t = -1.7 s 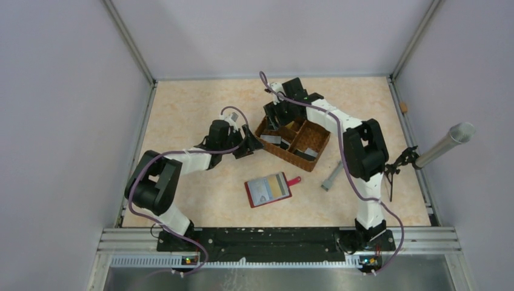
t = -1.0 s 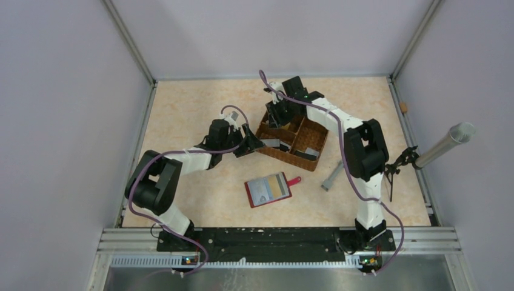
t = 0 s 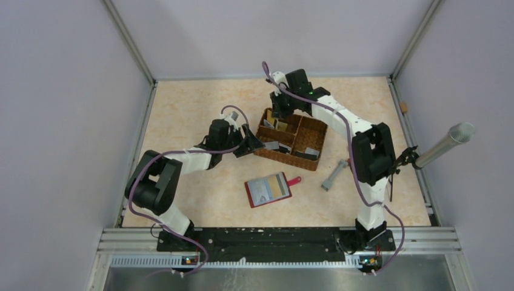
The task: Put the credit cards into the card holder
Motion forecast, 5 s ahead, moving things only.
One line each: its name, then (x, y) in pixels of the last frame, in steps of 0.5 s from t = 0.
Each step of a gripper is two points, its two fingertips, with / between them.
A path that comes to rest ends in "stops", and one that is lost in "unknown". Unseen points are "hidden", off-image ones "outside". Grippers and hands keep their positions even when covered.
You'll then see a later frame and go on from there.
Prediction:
gold credit card: (271, 118) (273, 120) (276, 122) (277, 123) (278, 124) (278, 125) (286, 119) (293, 113) (289, 142) (280, 179) (277, 184)
robot's left gripper: (254, 149)/(264, 145) (250, 142)/(262, 139) (252, 116)/(265, 119) (265, 114)/(271, 119) (273, 117)/(277, 122) (276, 119)/(276, 119) (275, 121)/(275, 121) (267, 111)/(275, 116) (267, 136)/(274, 147) (268, 181)/(274, 190) (276, 193)/(276, 193)
robot's right gripper: (272, 116)/(272, 116) (279, 117)/(279, 117) (279, 123)/(279, 122) (278, 123)/(278, 123) (277, 123)/(277, 123) (279, 123)/(279, 123) (283, 122)/(283, 122) (297, 110)/(297, 110) (290, 142)/(291, 142) (281, 173)/(281, 173) (276, 176)/(276, 176)

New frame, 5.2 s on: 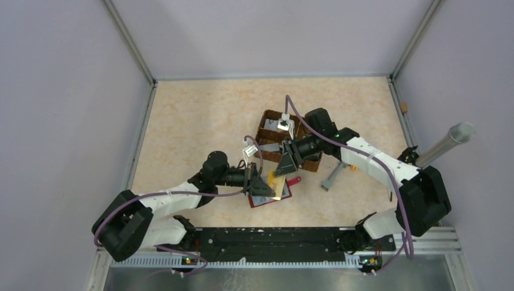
gold credit card: (276, 185) (273, 177) (272, 171) (272, 170) (278, 176) (275, 186) stops
robot's left gripper: (276, 193)/(276, 193) (275, 185)/(275, 185) (275, 179)/(275, 179) (274, 178)/(275, 178) (252, 188)/(264, 185) (246, 199)/(257, 195) (248, 198)/(256, 196) (249, 196)/(256, 194) (250, 196)/(256, 194) stops
robot's right gripper: (274, 175)/(276, 172) (276, 171)/(282, 167) (273, 164)/(276, 164) (270, 168)/(270, 168) (277, 174)/(277, 174) (274, 185)/(275, 185) stops

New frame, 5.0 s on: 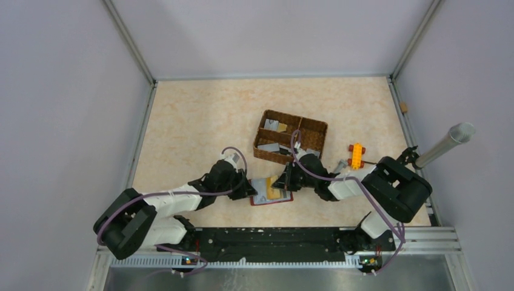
red card holder: (271, 191) (271, 191) (271, 191) (271, 191) (271, 191) (271, 191) (272, 191) (277, 196) (286, 199) stops
gold credit card: (273, 188) (274, 189) (272, 189) (272, 190) (272, 191) (270, 191) (269, 191) (275, 195) (284, 199) (283, 199) (279, 200)
robot's left gripper: (252, 194)/(257, 193) (253, 194)/(256, 193) (253, 194)/(256, 193) (255, 193)/(255, 193) (255, 193)/(255, 193) (255, 193)/(256, 193) (254, 193)/(259, 193) (255, 192)/(259, 192) (255, 192)/(259, 192) (254, 194)/(262, 192) (263, 198)/(266, 196)
robot's right gripper: (273, 185)/(273, 185) (274, 187)/(274, 187) (270, 187)/(270, 187) (273, 189)/(273, 189) (274, 190)/(275, 190) (271, 190)/(272, 190) (268, 190)/(270, 190) (270, 194)/(278, 194) (279, 196)/(291, 195) (282, 195)/(295, 193) (277, 198)/(287, 197)

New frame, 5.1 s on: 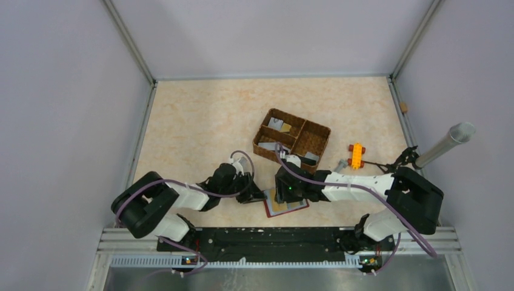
robot's left gripper: (264, 198)/(267, 197) (264, 198)/(267, 197) (264, 199)/(267, 197) (268, 193)/(271, 191) (286, 191)/(290, 190) (291, 196)/(294, 195) (290, 196)/(294, 195) (291, 193)/(295, 192) (278, 188)/(287, 187) (279, 195)/(286, 192) (282, 194)/(286, 192)
robot's right gripper: (276, 199)/(285, 197) (270, 200)/(278, 199) (285, 188)/(300, 188) (310, 197)/(322, 199) (309, 199)/(310, 199) (306, 196)/(315, 199) (298, 197)/(308, 200) (300, 198)/(302, 199) (299, 197)/(300, 197) stops

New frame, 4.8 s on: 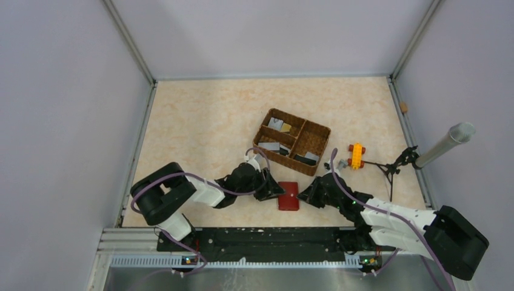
robot's right gripper: (298, 196)/(299, 196) (298, 196)/(298, 196) (298, 196)/(302, 198) (304, 196)/(309, 198) (306, 195)/(309, 196) (305, 194)/(307, 195) (305, 193)/(306, 193) (302, 192)/(302, 192) (294, 193)/(294, 193) stops

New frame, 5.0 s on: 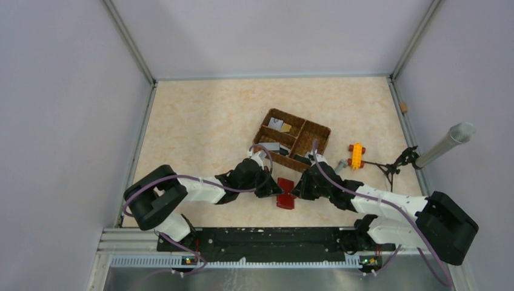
robot's left gripper: (283, 192)/(283, 192) (283, 192)/(283, 192) (282, 192)/(283, 192) (283, 192)/(283, 192) (282, 192)/(283, 192) (282, 192)/(282, 192) (281, 192)/(281, 192) (282, 192)/(282, 192) (275, 193)/(284, 190) (228, 172)/(246, 164) (177, 145)/(199, 136)
robot's right gripper: (292, 192)/(292, 192) (290, 192)/(290, 192) (289, 192)/(289, 192) (289, 192)/(289, 192) (288, 192)/(288, 192) (287, 192)/(287, 192) (286, 192)/(286, 192) (284, 192)/(289, 191) (282, 177)/(294, 176) (319, 152)/(339, 155) (343, 139)/(365, 144)

